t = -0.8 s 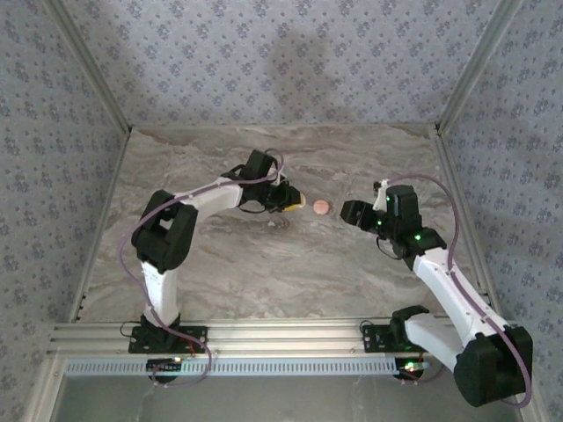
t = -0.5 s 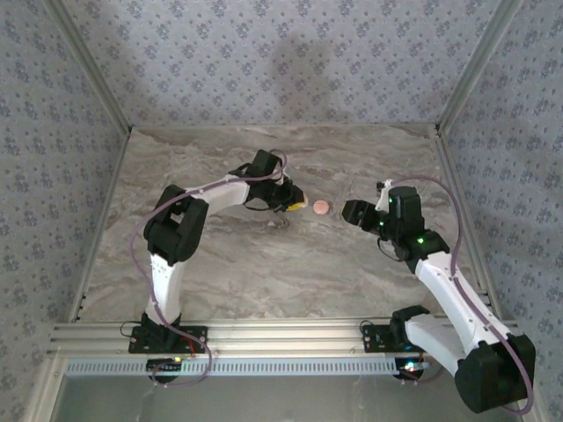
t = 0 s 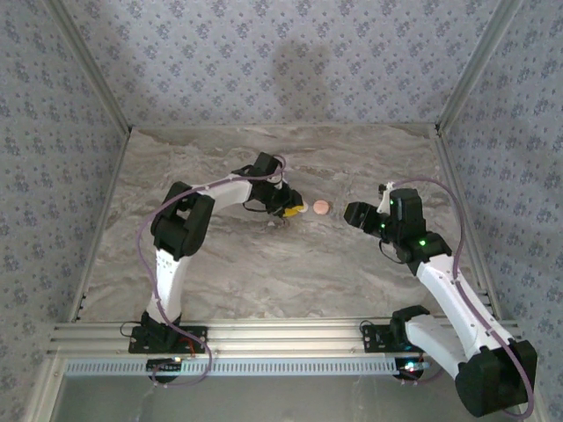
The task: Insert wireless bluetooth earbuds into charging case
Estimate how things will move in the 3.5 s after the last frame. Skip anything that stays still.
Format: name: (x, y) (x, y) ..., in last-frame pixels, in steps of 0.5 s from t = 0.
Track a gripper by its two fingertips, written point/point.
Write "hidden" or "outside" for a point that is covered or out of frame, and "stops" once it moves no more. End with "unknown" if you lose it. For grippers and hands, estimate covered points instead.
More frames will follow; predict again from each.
robot's left gripper: (297, 211)/(303, 207) (278, 210)/(289, 204) (176, 181)/(208, 174) (146, 224)/(177, 218) (157, 210)/(187, 206) (155, 205)/(185, 200) stops
robot's right gripper: (347, 210)/(362, 216) (350, 209)/(367, 215) (384, 211)/(415, 219) (387, 209)/(418, 214) (375, 202)/(404, 203) stops

